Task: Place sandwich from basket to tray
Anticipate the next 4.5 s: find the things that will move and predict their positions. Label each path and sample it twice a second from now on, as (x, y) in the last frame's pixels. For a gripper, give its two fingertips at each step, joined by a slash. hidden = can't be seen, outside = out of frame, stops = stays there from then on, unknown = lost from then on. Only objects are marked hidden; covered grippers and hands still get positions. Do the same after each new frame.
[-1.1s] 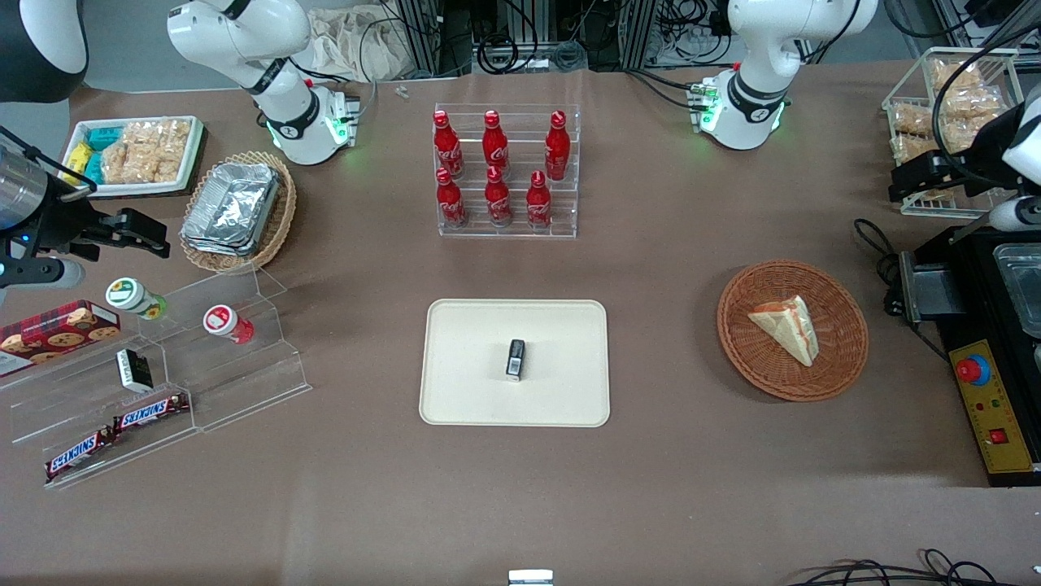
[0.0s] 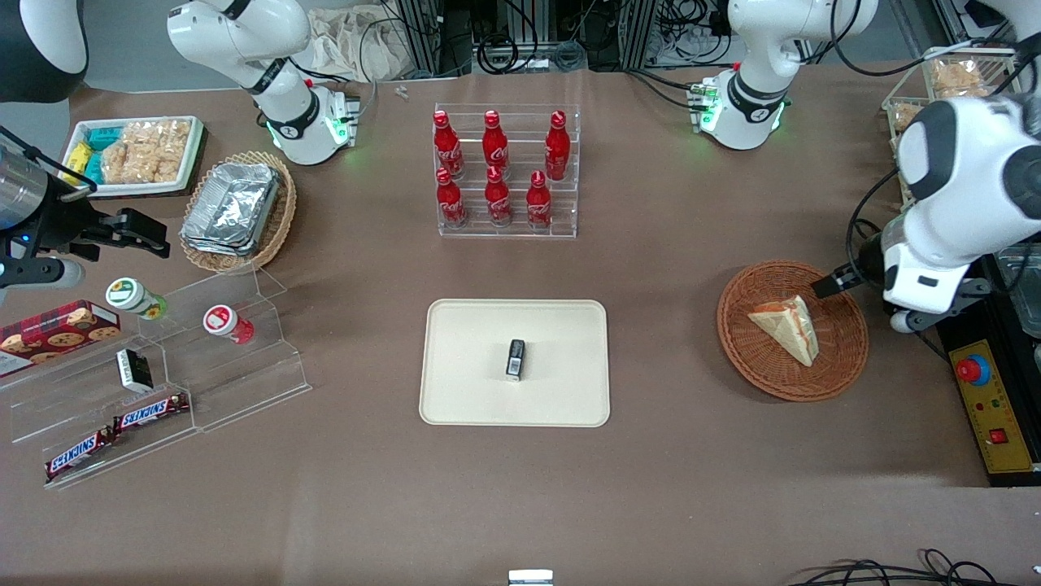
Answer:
triangular sandwich: (787, 327) (794, 324) (800, 322) (807, 319) (780, 292) (708, 310) (628, 335) (582, 350) stops
right gripper: (813, 285)/(820, 296) (806, 293)/(815, 305) (799, 301)/(810, 315) (792, 309)/(805, 324) (765, 268)/(785, 283) (694, 295)/(716, 305) (616, 334)/(639, 339) (569, 358)/(595, 360) (628, 313)/(656, 343) (753, 283)/(787, 303)

